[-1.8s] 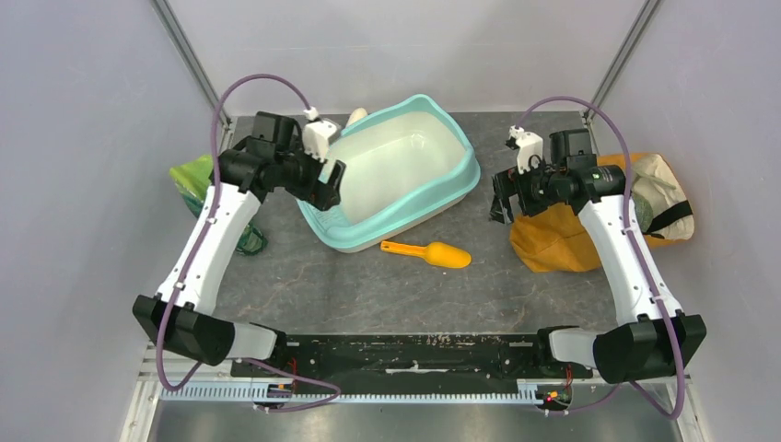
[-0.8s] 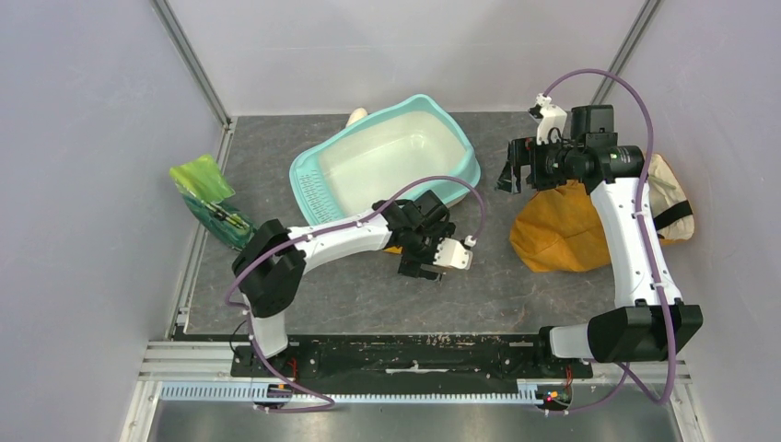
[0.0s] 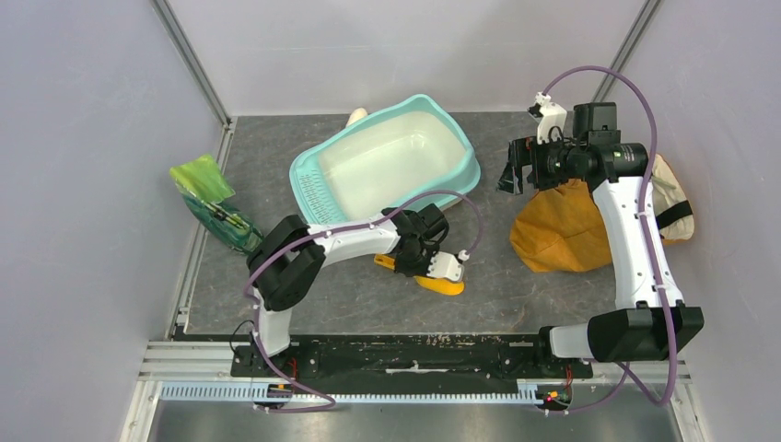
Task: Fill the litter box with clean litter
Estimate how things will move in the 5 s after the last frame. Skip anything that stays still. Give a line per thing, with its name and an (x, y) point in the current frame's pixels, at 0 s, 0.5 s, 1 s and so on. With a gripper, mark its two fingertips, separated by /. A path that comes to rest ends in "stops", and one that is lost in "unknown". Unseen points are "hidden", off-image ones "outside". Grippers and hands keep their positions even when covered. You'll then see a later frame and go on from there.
orange plastic scoop: (422, 276) (352, 169) (298, 114) (288, 165) (313, 200) (337, 217) (343, 207) (344, 202) (348, 209) stops
teal litter box: (386, 172) (386, 172) (386, 172) (388, 173) (418, 194) (447, 213) stops
robot's left gripper: (412, 271)/(411, 273) (381, 153)/(384, 157) (281, 122)/(284, 124) (278, 171)/(280, 174) (298, 194)/(299, 197) (338, 233)/(338, 237) (332, 203)/(335, 205) (330, 211)/(355, 211) (290, 163)/(318, 172) (188, 172)/(199, 202) (200, 187)/(202, 218)
robot's right gripper: (497, 186)/(526, 179) (491, 185)/(518, 179) (488, 181)/(514, 176) (488, 183)/(514, 177) (488, 182)/(513, 177) (489, 183)/(515, 177) (486, 185)/(512, 178) (484, 187)/(509, 180) (471, 184)/(495, 173) (458, 189)/(481, 177) (456, 190)/(478, 178)

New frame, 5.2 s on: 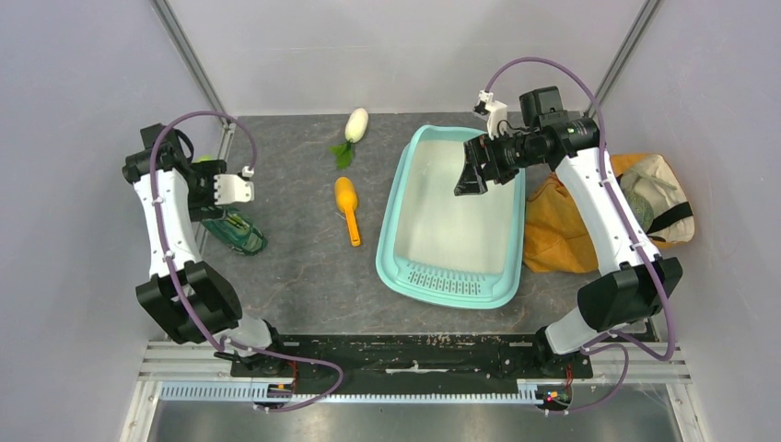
green litter bag: (216, 205) (221, 214) (232, 229) (256, 241) (277, 252) (277, 252) (277, 251) (277, 251) (278, 250) (286, 250) (292, 251)
black bag clip: (221, 215) (224, 215) (244, 210) (273, 217) (299, 225) (300, 227) (299, 228) (298, 227) (299, 227) (308, 224) (315, 226)
robot's left gripper: (199, 185)/(200, 216) (200, 200)/(200, 200) (220, 210)/(220, 210) (256, 225)/(256, 225) (271, 233)/(271, 233) (264, 227)/(267, 237) (254, 224)/(258, 234) stops
robot's right gripper: (456, 191)/(478, 179) (457, 193)/(478, 181) (455, 190)/(476, 178) (424, 192)/(441, 178) (365, 212)/(371, 188) (310, 238)/(311, 208) (300, 240)/(299, 221) (300, 230)/(300, 222) (299, 228)/(299, 221) (310, 221)/(310, 213) (313, 224)/(313, 213)

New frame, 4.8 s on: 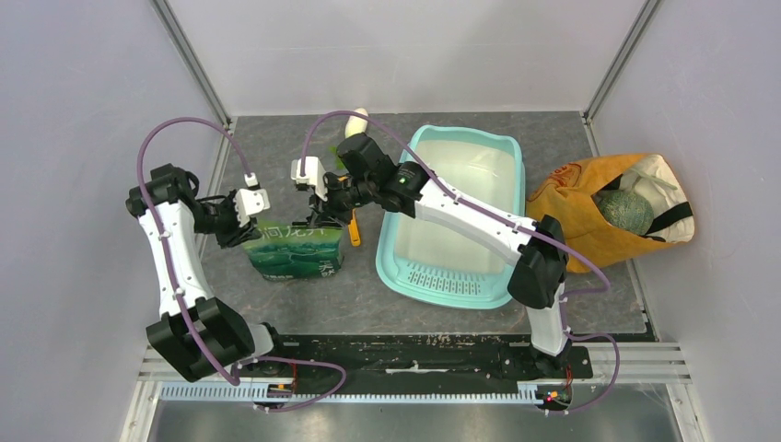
black bag clip: (314, 225) (316, 227) (317, 228) (317, 228) (317, 228) (317, 224) (322, 230) (344, 287) (343, 295) stops
robot's left gripper: (257, 225)/(260, 235) (259, 227)/(261, 236) (259, 227)/(261, 237) (259, 227)/(261, 237) (259, 227)/(261, 237) (259, 227)/(261, 237) (244, 185)/(257, 206) (232, 160)/(259, 179) (232, 163)/(260, 177) (242, 194)/(264, 209) (253, 217)/(265, 237)
robot's right gripper: (312, 222)/(312, 215) (310, 224)/(310, 203) (313, 228)/(312, 198) (316, 231)/(315, 205) (317, 231)/(316, 215) (315, 222)/(315, 222) (325, 206)/(325, 206) (340, 282)/(340, 282) (334, 293)/(333, 277) (319, 287)/(318, 258) (327, 211)/(339, 191)

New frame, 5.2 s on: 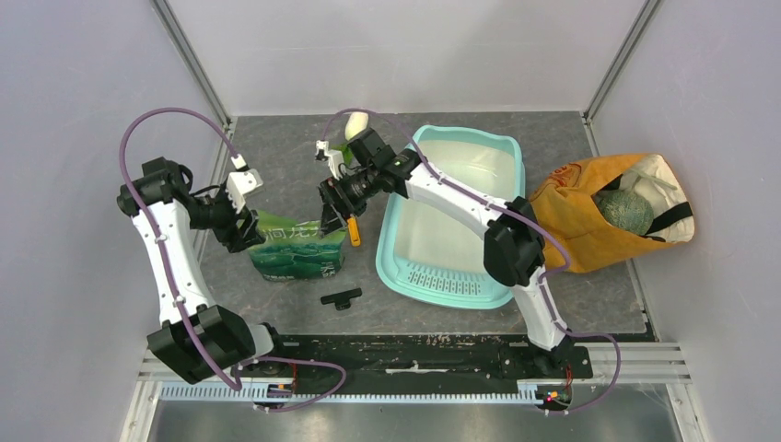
green litter bag: (294, 247) (292, 241) (292, 234) (292, 234) (292, 234) (290, 229) (283, 216) (282, 221) (285, 227) (289, 231) (290, 231)
robot's left gripper: (252, 217)/(265, 238) (247, 204)/(263, 224) (235, 177)/(258, 192) (239, 173)/(259, 180) (268, 192)/(276, 198) (267, 187)/(267, 187) (259, 199)/(259, 199) (250, 191)/(250, 191) (259, 232)/(259, 232) (259, 224)/(259, 224) (259, 222)/(259, 222)
robot's right gripper: (320, 235)/(333, 224) (317, 228)/(317, 228) (320, 221)/(320, 221) (320, 222)/(320, 222) (321, 221)/(321, 221) (319, 211)/(319, 211) (311, 195)/(311, 195) (309, 197)/(309, 197) (307, 204)/(307, 204) (309, 199)/(320, 186) (313, 197)/(319, 189)

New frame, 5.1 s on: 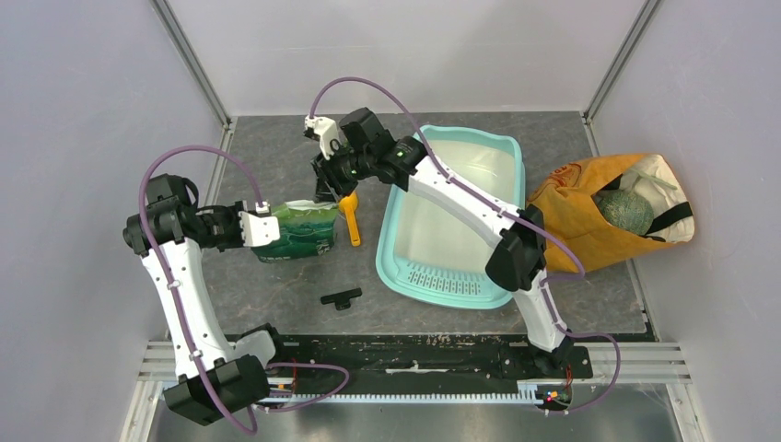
robot's left gripper: (259, 222)/(259, 222) (259, 220)/(259, 220) (260, 218)/(260, 218) (258, 209)/(258, 209) (270, 183)/(276, 210) (309, 214)/(308, 230) (306, 202)/(305, 217) (303, 215)/(303, 215) (302, 216)/(302, 216) (307, 220)/(307, 220) (308, 218)/(308, 218)
robot's right gripper: (315, 199)/(321, 192) (319, 206)/(324, 198) (320, 206)/(324, 198) (317, 208)/(317, 208) (315, 206)/(315, 206) (314, 206)/(314, 206) (313, 205)/(313, 205) (313, 205)/(313, 205) (308, 198)/(308, 198) (300, 200)/(314, 196) (314, 206)/(336, 201)

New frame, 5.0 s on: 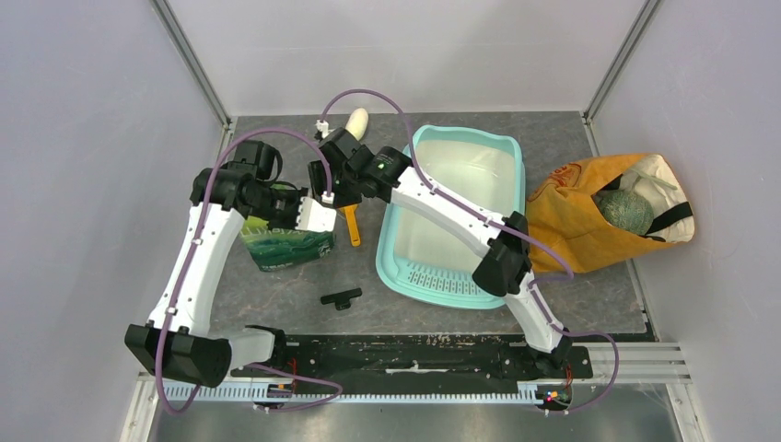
robot's left gripper: (308, 218)/(308, 218) (313, 216)/(312, 224) (265, 181)/(287, 217) (221, 208)/(245, 235) (261, 221)/(261, 221) (269, 225)/(269, 225) (269, 226)/(269, 226) (271, 225)/(271, 225) stops
robot's right gripper: (316, 207)/(335, 202) (320, 210)/(320, 210) (320, 209)/(320, 209) (320, 210)/(320, 210) (301, 215)/(301, 215) (288, 224)/(288, 224) (287, 227)/(287, 227) (297, 224)/(297, 224) (321, 206)/(323, 206) (311, 207)/(323, 205) (312, 218)/(312, 218)

